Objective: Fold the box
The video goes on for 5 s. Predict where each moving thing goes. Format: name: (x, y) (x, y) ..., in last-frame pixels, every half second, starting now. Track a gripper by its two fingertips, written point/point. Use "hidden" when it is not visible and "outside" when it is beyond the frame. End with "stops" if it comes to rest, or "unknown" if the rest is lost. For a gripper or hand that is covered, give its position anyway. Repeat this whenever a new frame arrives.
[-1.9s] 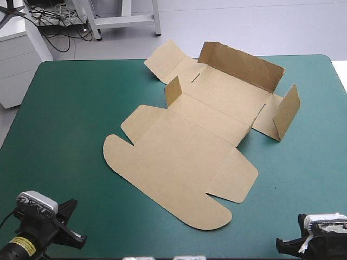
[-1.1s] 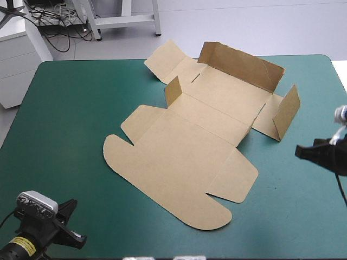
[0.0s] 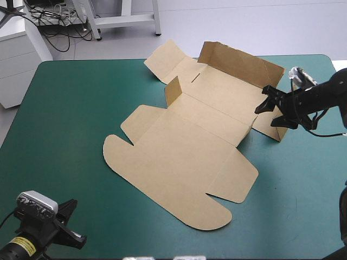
brown cardboard box: (202, 133) (202, 133) (202, 133) (204, 133) (200, 138) (188, 150) (169, 168) (162, 176) stops
left gripper: (73, 200)/(76, 202) (73, 200)/(76, 202) (73, 200)/(76, 202) (73, 200)/(76, 202) (73, 200)/(76, 202) (73, 200)/(76, 202) (73, 200)/(76, 202) (73, 200)/(76, 202) (73, 199)/(76, 202) (71, 193)/(75, 195) (70, 186)/(74, 188)
right gripper: (255, 113)/(271, 125) (239, 124)/(255, 136) (241, 131)/(254, 141) (248, 130)/(254, 134) (243, 126)/(245, 126) (221, 117)/(223, 116) (186, 116)/(187, 114) (173, 121)/(174, 118) (170, 121)/(173, 111) (212, 131)/(216, 122) (262, 143)/(266, 137)

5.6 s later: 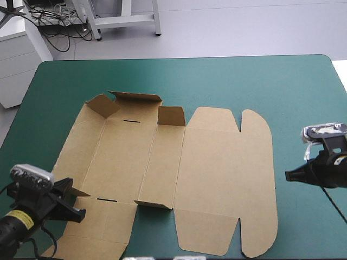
brown cardboard box: (162, 177) (162, 177) (162, 177) (162, 177) (162, 177) (162, 177) (162, 177) (164, 176) (172, 174) (189, 173) (209, 171)
left gripper: (68, 178)/(73, 180) (69, 120)/(74, 122) (15, 83)/(20, 84) outside outside (64, 142)/(70, 145) (72, 166)/(84, 167) (77, 166)/(81, 166) (101, 135)/(104, 137) (139, 111)/(141, 113) (176, 98)/(177, 101)
right gripper: (317, 155)/(321, 153) (308, 189)/(313, 187) (307, 196)/(312, 194) stops

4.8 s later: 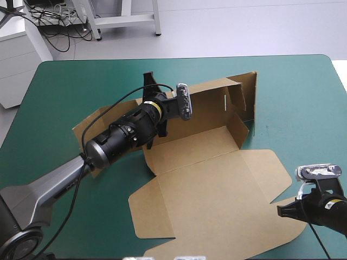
brown cardboard box: (201, 172) (214, 172) (220, 172) (222, 172) stops
left gripper: (165, 101)/(166, 104) (181, 97)/(182, 100) (192, 95)/(193, 98) (195, 97)/(196, 100) (197, 100)/(197, 103) stops
right gripper: (307, 196)/(312, 194) (305, 194)/(309, 192) (297, 189)/(302, 188) (289, 186)/(293, 184) (281, 183)/(284, 181) (273, 183)/(276, 181) (293, 133)/(296, 130) (292, 85)/(295, 82) (279, 77)/(282, 73) (276, 94)/(279, 91) (274, 112)/(275, 108)

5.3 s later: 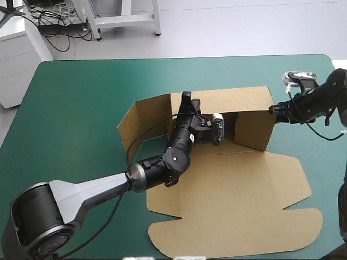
brown cardboard box: (223, 174) (222, 175) (222, 175) (220, 175) (216, 177) (218, 176) (219, 175) (218, 171) (218, 168) (215, 169) (214, 167)
left gripper: (197, 100)/(197, 103) (196, 100)/(196, 103) (196, 100)/(196, 103) (195, 100)/(195, 103) (195, 100)/(195, 103) (195, 100)/(195, 103) (194, 100)/(194, 103) (190, 98)/(190, 101) (189, 98)/(189, 101) (194, 97)/(194, 107) (206, 101)/(204, 113)
right gripper: (272, 121)/(274, 118) (271, 127)/(273, 123) (272, 128)/(274, 124) (269, 130)/(273, 121) (268, 138)/(272, 130) (259, 131)/(268, 126) (251, 126)/(266, 122) (255, 116)/(267, 115) (255, 112)/(263, 110) (251, 113)/(257, 112) (247, 109)/(251, 108)

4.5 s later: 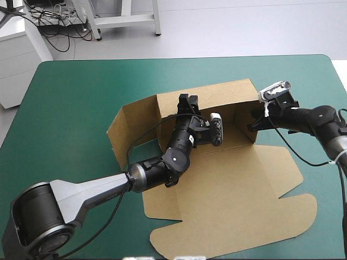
brown cardboard box: (215, 170) (214, 167) (210, 167) (207, 172) (205, 175) (206, 163) (206, 161) (206, 161) (204, 154) (198, 139) (193, 124)
left gripper: (194, 96)/(194, 107) (206, 102)/(205, 114) (186, 91)/(193, 105) (85, 75)/(99, 83) (34, 88)/(42, 90) (39, 97)/(44, 98) (32, 104)/(36, 106) (21, 117)/(25, 118) (37, 122)/(41, 124) (55, 117)/(58, 119) (74, 111)/(75, 113)
right gripper: (251, 113)/(256, 112) (247, 109)/(251, 108) (248, 109)/(252, 108) (251, 112)/(255, 111) (249, 116)/(254, 115) (246, 100)/(254, 99) (253, 85)/(267, 85) (242, 97)/(265, 96) (237, 101)/(258, 100) (244, 87)/(258, 86) (251, 74)/(258, 72)

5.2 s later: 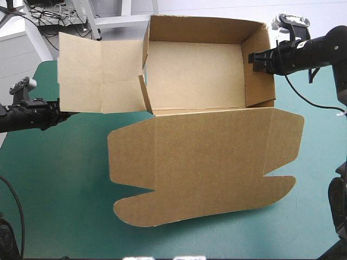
brown cardboard box: (191, 118) (188, 135) (185, 144) (182, 152) (171, 158) (161, 162) (157, 164) (156, 163) (158, 161) (165, 165) (174, 171)
left gripper: (81, 108)/(82, 111) (95, 95)/(95, 98) (104, 100)/(104, 103) (114, 100)/(114, 104) (112, 109)/(112, 113) (106, 121)/(106, 125) (107, 127)/(106, 131) (93, 125)/(98, 126) (103, 113)/(108, 114) (116, 115)/(120, 116) (128, 119)/(132, 120)
right gripper: (254, 68)/(258, 67) (245, 84)/(249, 83) (236, 89)/(240, 88) (217, 93)/(222, 92) (202, 97)/(207, 96) (189, 100)/(193, 99) (188, 102)/(192, 101) (192, 105)/(196, 104) (205, 107)/(209, 107) (212, 112)/(216, 111) (218, 116)/(222, 115)

